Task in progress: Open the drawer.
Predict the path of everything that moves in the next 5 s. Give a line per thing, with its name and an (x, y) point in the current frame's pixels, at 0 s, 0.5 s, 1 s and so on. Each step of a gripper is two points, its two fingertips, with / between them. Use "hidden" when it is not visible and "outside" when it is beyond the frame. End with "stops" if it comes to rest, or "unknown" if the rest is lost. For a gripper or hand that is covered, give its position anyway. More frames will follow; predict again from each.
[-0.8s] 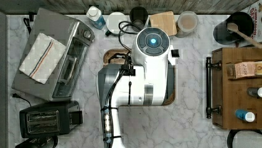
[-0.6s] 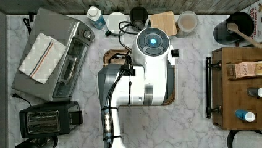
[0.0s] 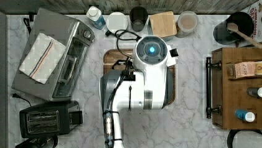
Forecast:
wooden drawer with black handle: (241, 88) (241, 88) (241, 88) (241, 88) (241, 88) (241, 88) (241, 88) (241, 88) (241, 88) (238, 88) (234, 88)
gripper: (154, 75)/(136, 65) (164, 76)/(144, 73) (188, 77)/(167, 74) (216, 80)/(195, 77) (226, 81)/(206, 77) (220, 83)/(201, 81) (217, 92)/(199, 89) (215, 92)/(198, 89) (214, 92)/(197, 89) (211, 87)/(194, 86) (206, 87)/(189, 86)

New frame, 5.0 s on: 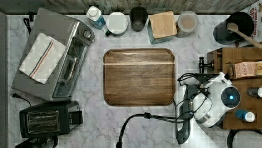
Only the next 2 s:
wooden drawer with black handle: (234, 88) (220, 88) (207, 88) (200, 88) (200, 88)
gripper: (206, 87)/(189, 86) (195, 87)/(178, 86) (173, 86)/(157, 85) (172, 86)/(156, 82) (172, 86)/(156, 82)

